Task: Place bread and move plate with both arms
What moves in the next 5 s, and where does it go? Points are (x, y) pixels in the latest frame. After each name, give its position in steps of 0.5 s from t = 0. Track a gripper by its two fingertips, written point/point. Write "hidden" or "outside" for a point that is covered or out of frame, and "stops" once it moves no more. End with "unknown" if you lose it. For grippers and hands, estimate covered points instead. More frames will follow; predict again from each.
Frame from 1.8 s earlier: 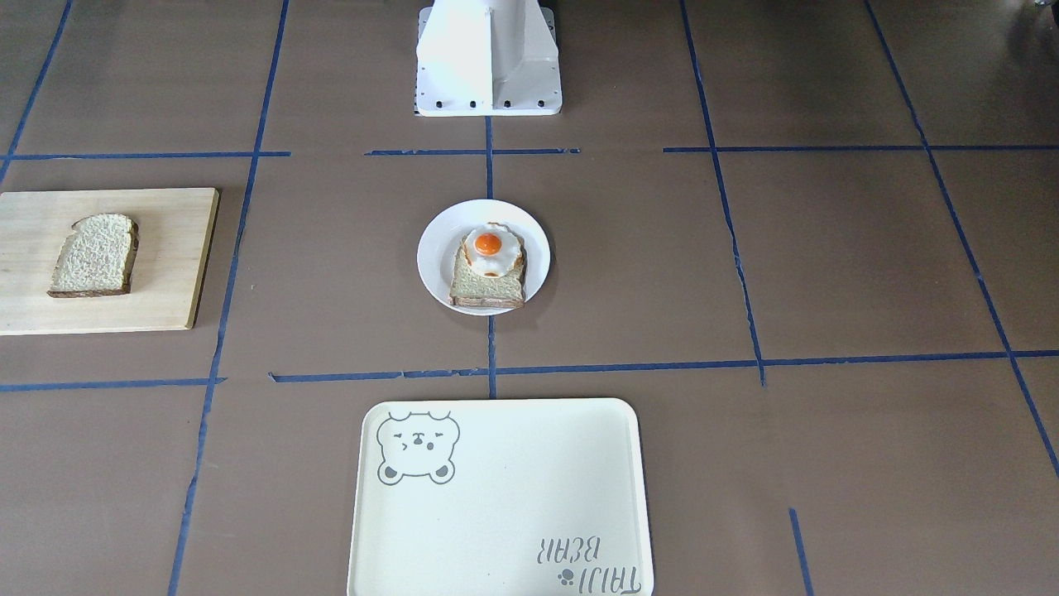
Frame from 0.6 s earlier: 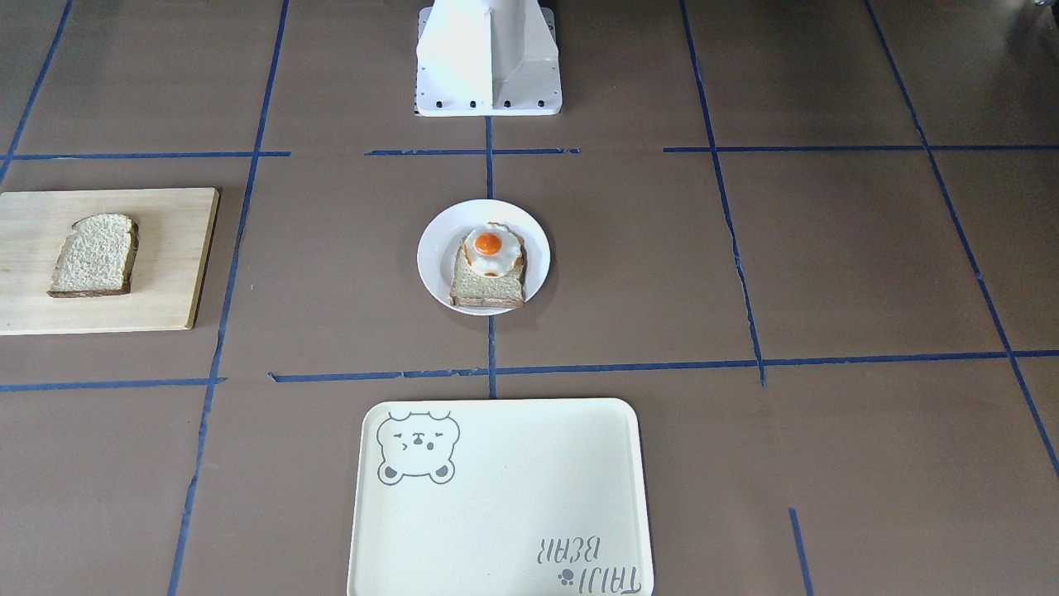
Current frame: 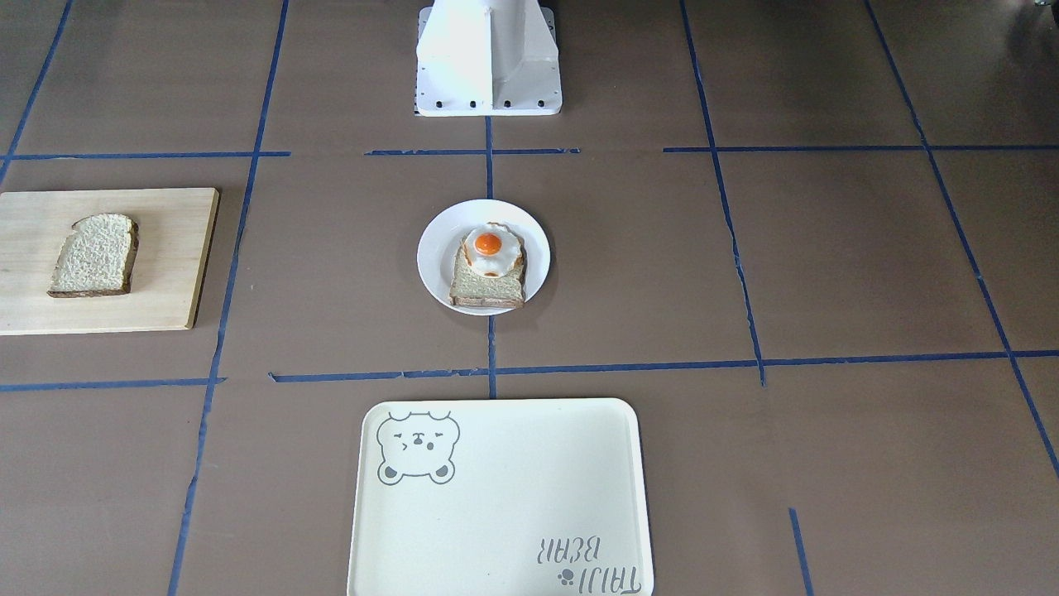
robot's right gripper: outside outside outside outside (77, 243)/(25, 244) (85, 253)/(32, 252) (81, 254)/(32, 253) (79, 257)/(35, 255) (81, 257)/(41, 256) (84, 256)/(46, 255) (78, 256)/(65, 255)

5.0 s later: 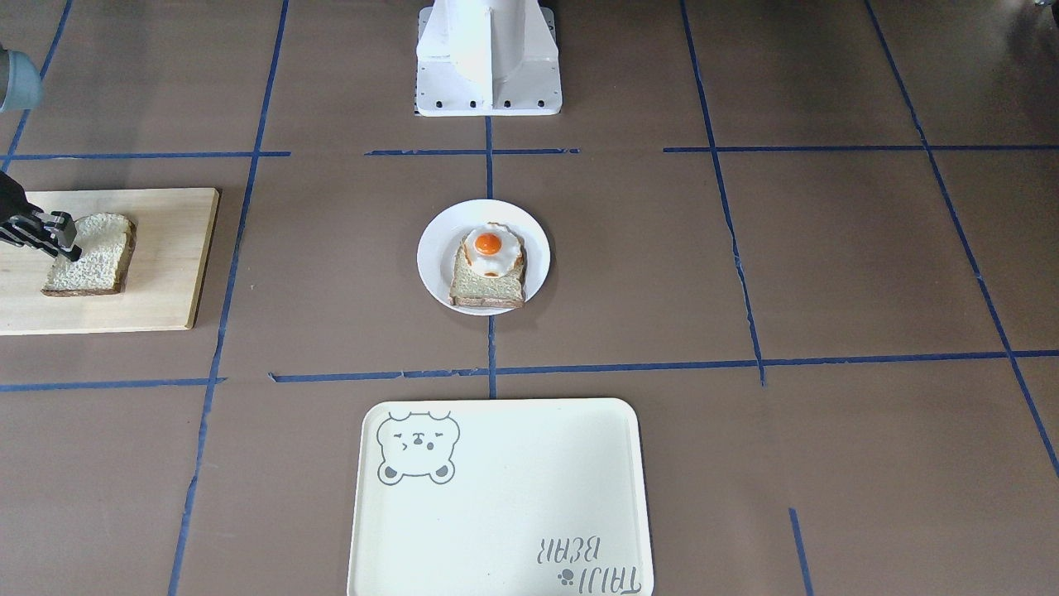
bread slice: (89, 255) (83, 250) (76, 244) (70, 239) (221, 233) (382, 228) (476, 230) (483, 242) stops
robot's right gripper: (78, 256)/(65, 255) (75, 255)/(70, 255) (78, 249)/(74, 249) (42, 228)/(38, 229) (168, 256)/(164, 257) (374, 240)/(370, 241) (471, 218)/(467, 220) (472, 235)/(468, 236) (465, 241)/(462, 242) (465, 242)/(459, 244) (478, 235)/(437, 247)

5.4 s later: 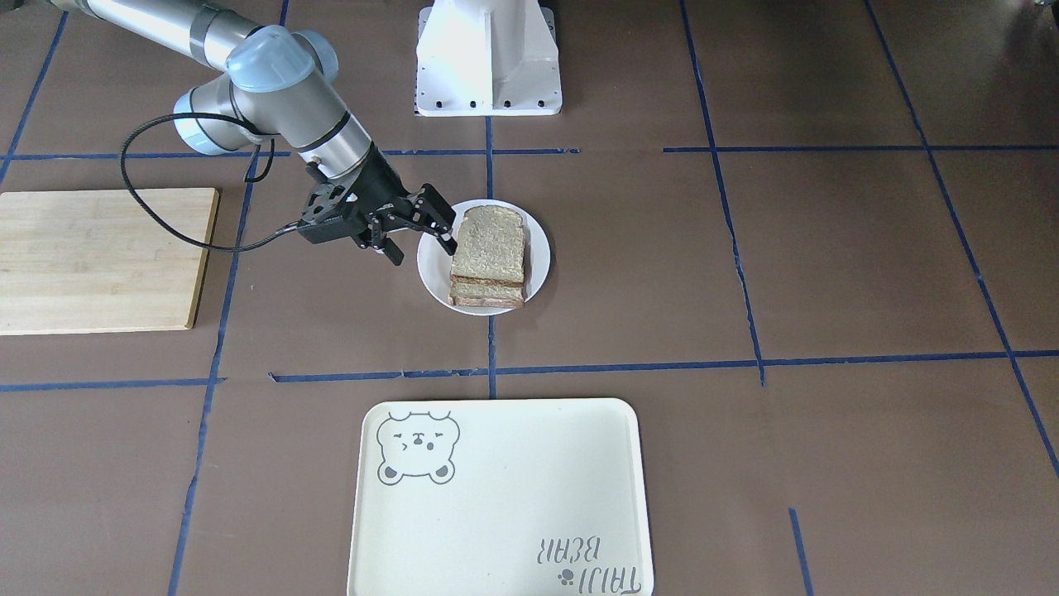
robot's left gripper: outside outside/(1020, 259) (939, 284)/(898, 281) (830, 287)/(800, 282) (735, 273)/(716, 264) (655, 251)/(639, 240) (600, 236)/(584, 227) (573, 253)/(561, 249) (553, 244)/(542, 241) (542, 247)/(532, 244) (527, 251)/(518, 249)
robot's right gripper: (453, 249)/(404, 259) (388, 252)/(327, 258) (263, 266)/(186, 272) (127, 272)/(41, 283) (54, 249)/outside (20, 237)/outside stops

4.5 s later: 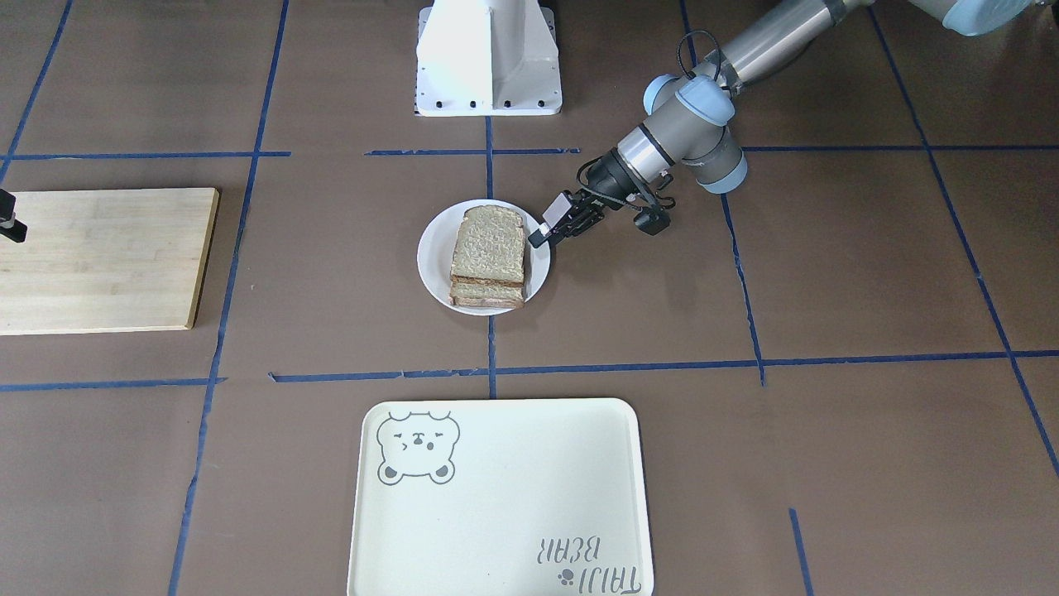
bread slice: (488, 245) (481, 248) (476, 252) (475, 257) (474, 262) (479, 349) (487, 446) (500, 503) stops
round white plate: (483, 257) (478, 259) (474, 261) (473, 266) (472, 271) (480, 355) (490, 448) (505, 495) stops
bread slice: (488, 270) (483, 272) (480, 275) (480, 282) (480, 289) (491, 374) (506, 469) (521, 523) stops
robot's left gripper: (543, 247)/(533, 244) (529, 251)/(519, 249) (521, 249)/(516, 248) (515, 244)/(514, 244) (515, 247)/(514, 246) (525, 296)/(524, 296) (528, 404)/(526, 405) (535, 449)/(534, 451) (538, 448)/(537, 450) (565, 434)/(554, 446) (709, 402)/(694, 427)
robot's right gripper: (21, 236)/outside (22, 235)/outside (21, 235)/outside (21, 235)/outside (16, 234)/outside outside outside stops

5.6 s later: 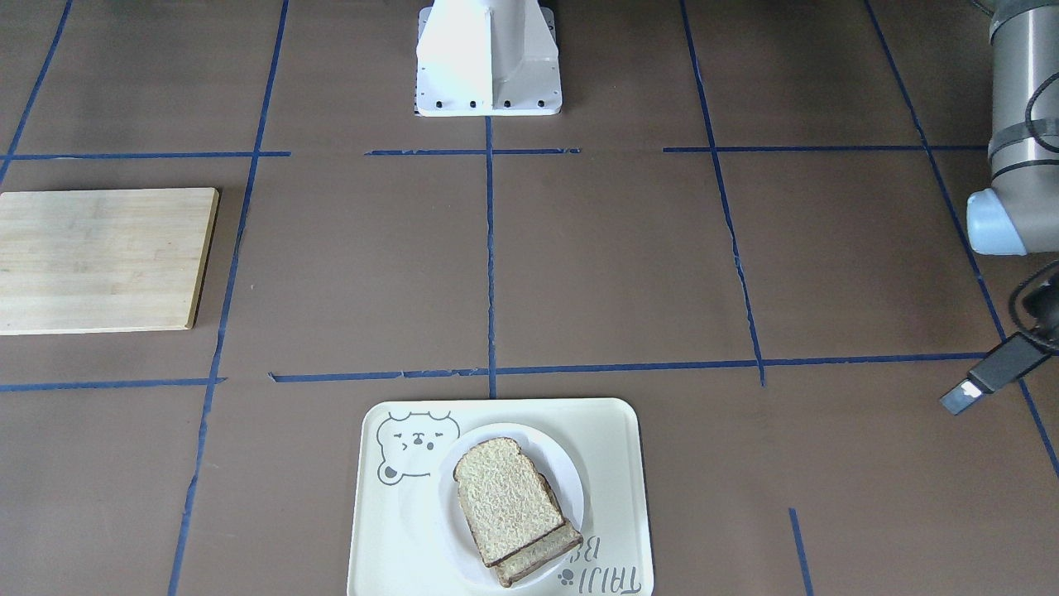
robot's left gripper: (958, 394)/(937, 405) outside outside outside outside outside outside stops

